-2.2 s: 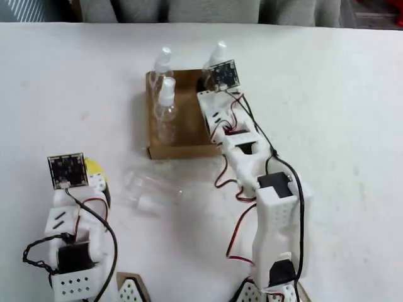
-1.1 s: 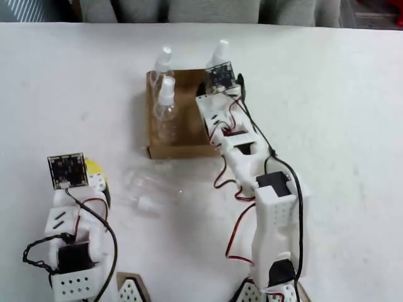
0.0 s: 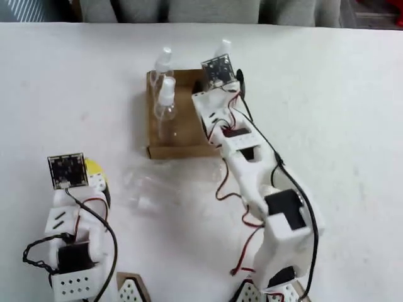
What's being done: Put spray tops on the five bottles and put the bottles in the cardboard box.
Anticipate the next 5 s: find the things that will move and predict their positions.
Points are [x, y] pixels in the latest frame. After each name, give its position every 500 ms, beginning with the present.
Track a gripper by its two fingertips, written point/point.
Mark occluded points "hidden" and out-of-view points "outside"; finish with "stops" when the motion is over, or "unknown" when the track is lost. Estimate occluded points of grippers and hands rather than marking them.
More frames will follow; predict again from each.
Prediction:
clear plastic bottle: [154, 187] [154, 187] [154, 187] [154, 187] [154, 187] [155, 188] [157, 191] [224, 207] [289, 216] [303, 213] [307, 208]
white spray top with tube: [144, 204] [144, 204] [144, 204] [144, 204] [144, 204] [144, 205] [141, 209] stops
right gripper: [198, 80]/[239, 69] [213, 97]/[259, 86] [204, 147]/[236, 128] [194, 196]/[212, 171] [172, 204]/[185, 179] [152, 201]/[163, 180] [156, 203]/[167, 181] [224, 220]/[235, 198] [289, 228]/[300, 206] [302, 226]/[314, 205] [305, 221]/[319, 201]

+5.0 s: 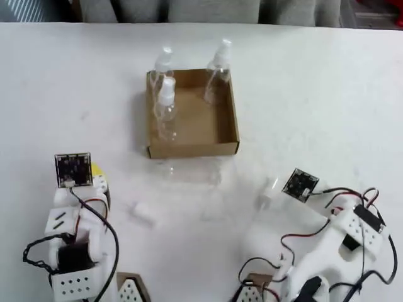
clear plastic bottle: [307, 208] [320, 193] [343, 175] [347, 175] [348, 172] [355, 159] [359, 150] [359, 152] [359, 159] [358, 160] [357, 156]
right gripper: [305, 221]/[319, 201] [318, 208]/[332, 189] [359, 204]/[380, 176] [385, 206]/[401, 176] outside outside outside outside outside outside [384, 152]/[400, 179]

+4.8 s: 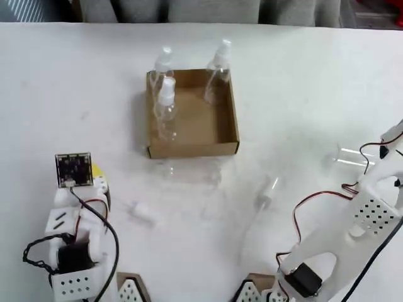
clear plastic bottle: [358, 159] [356, 154] hidden hidden hidden hidden hidden hidden [345, 154] [331, 149] [307, 140]
right gripper: [387, 154]/[402, 177] [377, 150]/[395, 181] [365, 149]/[385, 181] [361, 145]/[384, 177] [357, 149]/[381, 179] [354, 152]/[378, 182] [349, 151]/[374, 178] [344, 142]/[370, 162] [339, 133]/[366, 147] [320, 126]/[349, 136] [293, 122]/[323, 127]

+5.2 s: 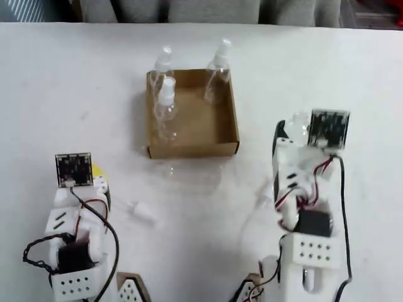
clear plastic bottle: [297, 136] [285, 141] [281, 146] [279, 150] [278, 151] [278, 152] [278, 152] [278, 152] [278, 152] [278, 152] [265, 154]
left gripper: [84, 162]/[89, 162] [84, 162]/[89, 162] [87, 162]/[92, 161] [103, 168]/[108, 168] [129, 186]/[134, 191] [143, 206]/[143, 223] [145, 213]/[142, 242] [146, 206]/[142, 234] [145, 206]/[141, 229] [143, 207]/[140, 223] [148, 182]/[151, 193]
right gripper: [281, 120]/[313, 123] [270, 122]/[299, 124] [266, 128]/[294, 132] [264, 134]/[292, 139] [264, 136]/[291, 141] [263, 136]/[290, 141] [263, 137]/[290, 142] [263, 138]/[290, 143] [263, 138]/[290, 143] [263, 138]/[290, 143] [248, 140]/[275, 141]

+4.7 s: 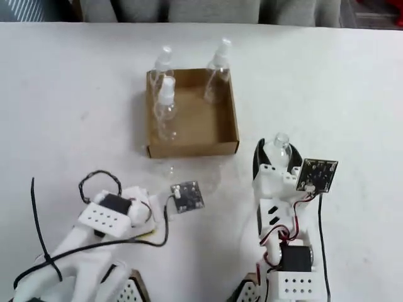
clear plastic bottle: [278, 152] [258, 154] [237, 156] [222, 159] [222, 161] [222, 161] [222, 161] [222, 161] [223, 161] [225, 161] [227, 161]
white spray top with tube: hidden hidden hidden [180, 81] [199, 74] [206, 80] [213, 87] [215, 115] [218, 135] [223, 138] [228, 141]
left gripper: [143, 208]/[140, 220] [151, 169]/[156, 179] [155, 110]/[168, 116] [165, 60]/[185, 63] [184, 48]/[211, 50] [193, 57]/[218, 58] [200, 65]/[224, 66] [206, 98]/[228, 100] [211, 122]/[232, 126] [216, 127]/[238, 134] [221, 132]/[244, 143]
right gripper: [263, 138]/[290, 143] [241, 140]/[268, 141] [218, 144]/[247, 141] [203, 148]/[233, 143] [203, 151]/[232, 146] [203, 152]/[231, 147] [203, 152]/[231, 147] [203, 152]/[231, 147] [204, 152]/[232, 147] [206, 151]/[235, 147] [209, 151]/[237, 147]

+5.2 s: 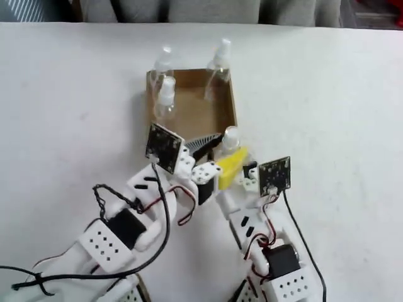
clear plastic bottle: [228, 160] [228, 160] [230, 161] [231, 161] [237, 158] [246, 150] [241, 144] [228, 147] [222, 152] [223, 152] [225, 153]
white spray top with tube: [230, 143] [230, 143] [231, 142] [234, 139] [240, 136] [250, 129] [248, 123] [236, 127] [231, 132] [234, 135] [237, 137]
left gripper: [223, 134]/[247, 147] [223, 138]/[246, 152] [225, 143]/[248, 158] [227, 149]/[250, 165] [220, 161]/[239, 177] [211, 177]/[219, 185] [219, 189]/[222, 194] [223, 194]/[227, 199] [221, 190]/[226, 196] [221, 186]/[225, 192] [220, 183]/[225, 188]
right gripper: [210, 151]/[239, 147] [211, 151]/[239, 147] [212, 152]/[240, 147] [213, 152]/[242, 147] [218, 148]/[248, 144] [227, 137]/[258, 134] [222, 128]/[259, 126] [208, 131]/[247, 131] [204, 135]/[242, 135] [206, 135]/[244, 137] [208, 136]/[247, 138]

